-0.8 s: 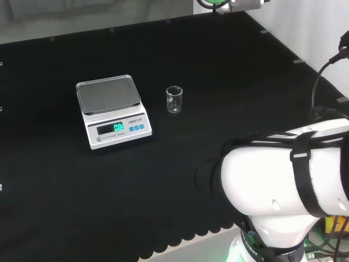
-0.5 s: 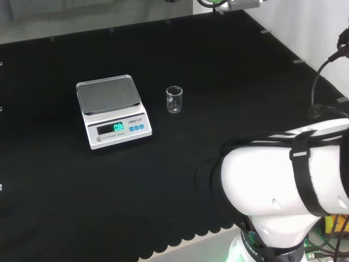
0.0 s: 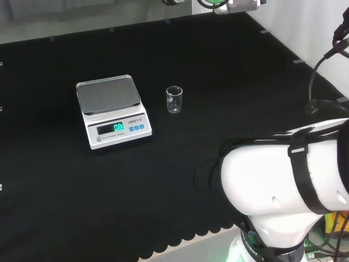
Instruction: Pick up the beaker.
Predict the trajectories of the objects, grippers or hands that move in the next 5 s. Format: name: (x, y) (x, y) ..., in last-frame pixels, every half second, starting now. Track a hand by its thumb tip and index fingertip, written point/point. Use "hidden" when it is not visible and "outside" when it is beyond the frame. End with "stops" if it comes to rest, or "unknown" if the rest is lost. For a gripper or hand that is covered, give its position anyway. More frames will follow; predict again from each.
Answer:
white robot hand: (166, 4)/(217, 13) (168, 9)/(216, 16) (162, 33)/(207, 36) (162, 43)/(203, 45) (166, 55)/(204, 57) (161, 68)/(198, 67) (150, 79)/(187, 76) (152, 87)/(188, 83) (156, 92)/(189, 87) (161, 99)/(187, 92) (165, 103)/(184, 96)

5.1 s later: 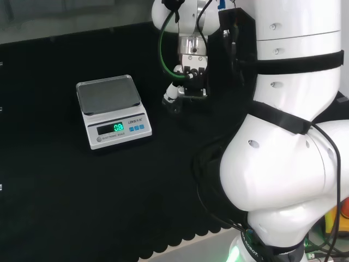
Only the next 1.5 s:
small clear glass beaker: (174, 100) (173, 100) (172, 95) (171, 78)
white robot hand: (165, 104)/(184, 97) (164, 104)/(182, 96) (161, 99)/(181, 91) (160, 82)/(180, 74)

